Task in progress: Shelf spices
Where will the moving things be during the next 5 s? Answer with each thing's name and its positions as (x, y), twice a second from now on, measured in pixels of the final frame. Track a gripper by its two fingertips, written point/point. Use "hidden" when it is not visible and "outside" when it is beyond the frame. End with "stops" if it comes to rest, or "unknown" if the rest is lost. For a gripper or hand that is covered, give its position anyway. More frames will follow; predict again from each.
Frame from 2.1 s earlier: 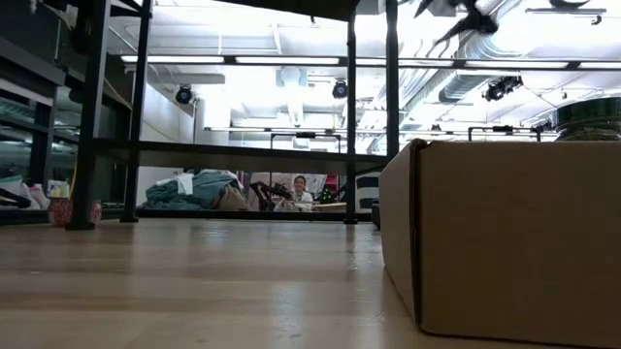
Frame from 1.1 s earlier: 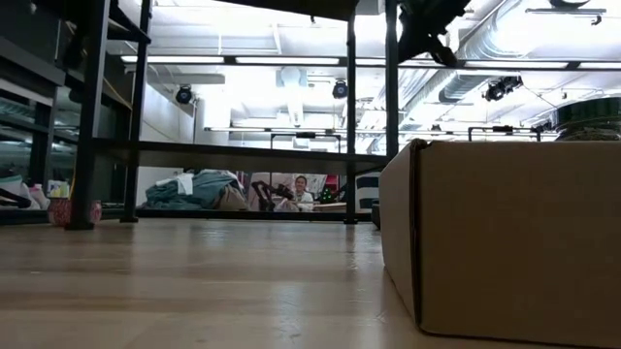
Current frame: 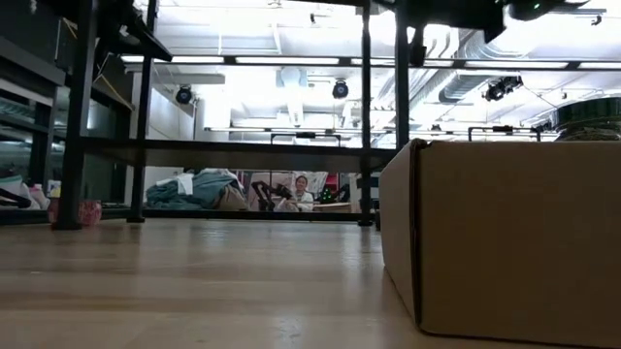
black metal shelf rack: (241, 101) (244, 99) (247, 95) (251, 92) (252, 91) (252, 90) (254, 82) (254, 80) (254, 80) (260, 85) (264, 89)
robot's left gripper: (173, 49)/(173, 49) (177, 45)/(177, 45) (178, 39)/(178, 39) (176, 42)/(176, 42) (105, 49)/(105, 49) outside outside outside outside (149, 8)/(149, 8) outside
robot's right gripper: outside outside outside outside outside outside outside outside (603, 88)/(603, 88) (601, 86)/(601, 86) outside

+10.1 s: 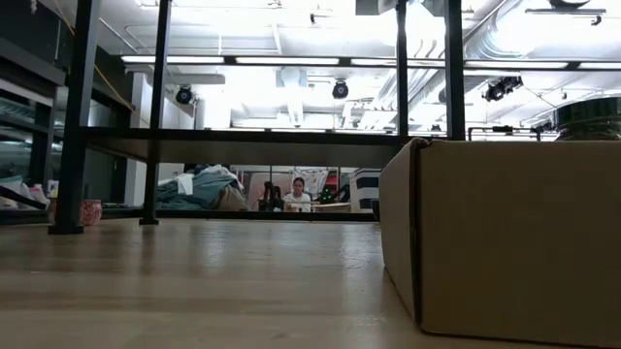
spice bottle with purple label: hidden hidden hidden (195, 13) (189, 68) (180, 106) (180, 121) (188, 126) (177, 122) hidden hidden
robot's left gripper: outside outside outside (207, 34)/(227, 19) (186, 82)/(205, 76) (176, 112)/(195, 111) (159, 130)/(201, 125) (165, 94)/(206, 87) (171, 116)/(212, 116) (178, 118)/(197, 118) outside

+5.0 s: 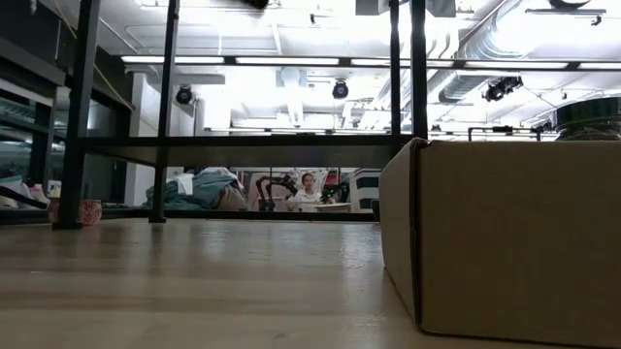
spice bottle with purple label: hidden hidden hidden hidden hidden (352, 2) (324, 7) (282, 1) (263, 0) (216, 5) (148, 19)
robot's left gripper: outside outside outside outside outside outside outside outside outside (263, 4)/outside (173, 20)/(186, 12)

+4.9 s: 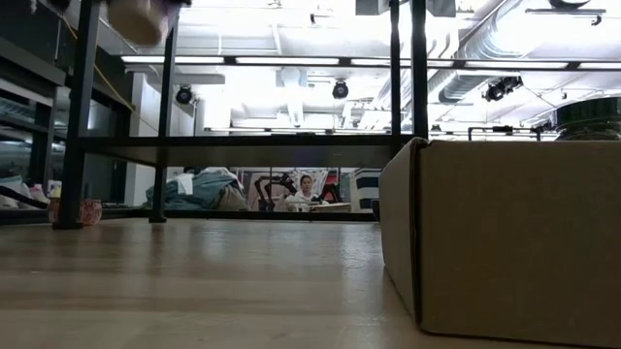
spice bottle with purple label: (147, 8) (148, 62) (151, 90) (153, 102) (153, 104) (153, 104) (131, 104) (131, 104) (133, 104) stops
robot's left gripper: (180, 6)/outside (164, 58)/(176, 54) (163, 91)/(176, 89) (154, 96)/(187, 94) (154, 87)/(186, 89) (136, 100)/(169, 106) (110, 101)/(146, 108) (95, 106)/(134, 113) (84, 88)/(125, 88) (96, 33)/(136, 1) outside

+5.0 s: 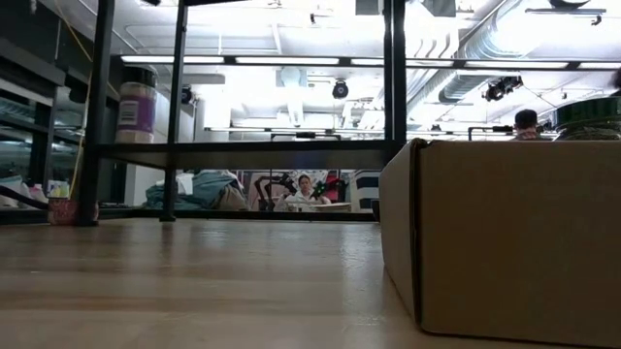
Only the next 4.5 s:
black metal shelf rack: (253, 101) (267, 107) stops
spice bottle with purple label: (137, 105) (160, 107) stops
spice jar with green lid: (594, 179) (594, 179) (594, 179) (594, 179) (594, 179) (594, 179) (594, 179) (603, 123) hidden hidden
robot's right gripper: outside (417, 26)/(417, 26) outside (587, 14)/outside (552, 89)/(587, 92) (573, 113)/(616, 136) (574, 176)/(610, 184) (604, 140)/(616, 147) outside outside

